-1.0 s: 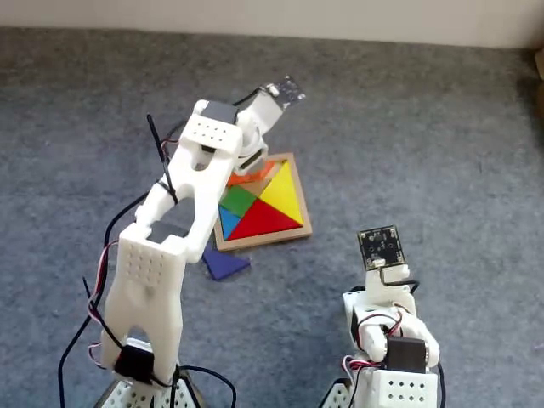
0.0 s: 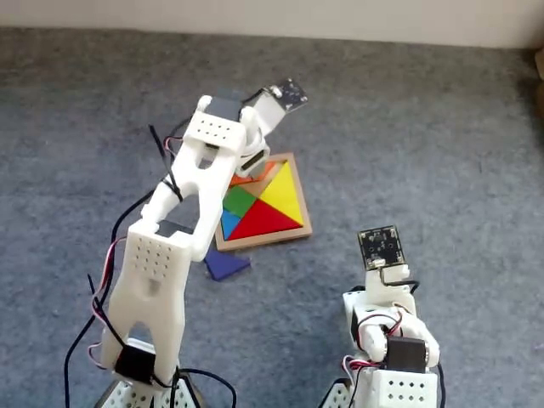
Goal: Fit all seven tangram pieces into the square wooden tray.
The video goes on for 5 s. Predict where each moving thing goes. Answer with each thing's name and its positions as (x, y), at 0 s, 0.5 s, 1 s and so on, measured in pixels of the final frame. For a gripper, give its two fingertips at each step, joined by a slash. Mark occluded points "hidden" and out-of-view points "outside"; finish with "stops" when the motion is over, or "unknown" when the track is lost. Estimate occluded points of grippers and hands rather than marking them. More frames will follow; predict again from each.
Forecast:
orange parallelogram piece: (251, 173) (258, 172) (263, 172) hidden hidden (263, 172) stops
left gripper: (235, 168)/(254, 178) (245, 164)/(267, 176) (248, 169)/(273, 183) (231, 201)/(254, 217) (211, 243)/(234, 257) (209, 258)/(230, 272) (209, 262)/(224, 277) (215, 261)/(227, 273) (219, 229)/(230, 240) (221, 188)/(232, 199) (221, 179)/(233, 190)

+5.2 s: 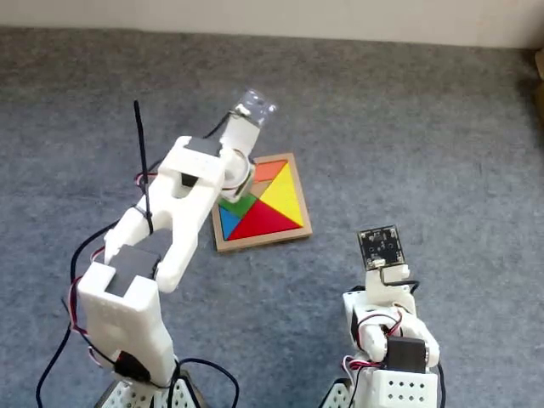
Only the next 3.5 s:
left gripper: (221, 178)/(234, 190) (220, 176)/(233, 186) (219, 174)/(233, 183) (198, 205)/(212, 214) (177, 243)/(191, 252) (168, 272)/(182, 280) (167, 288)/(179, 296) (169, 292)/(179, 299)

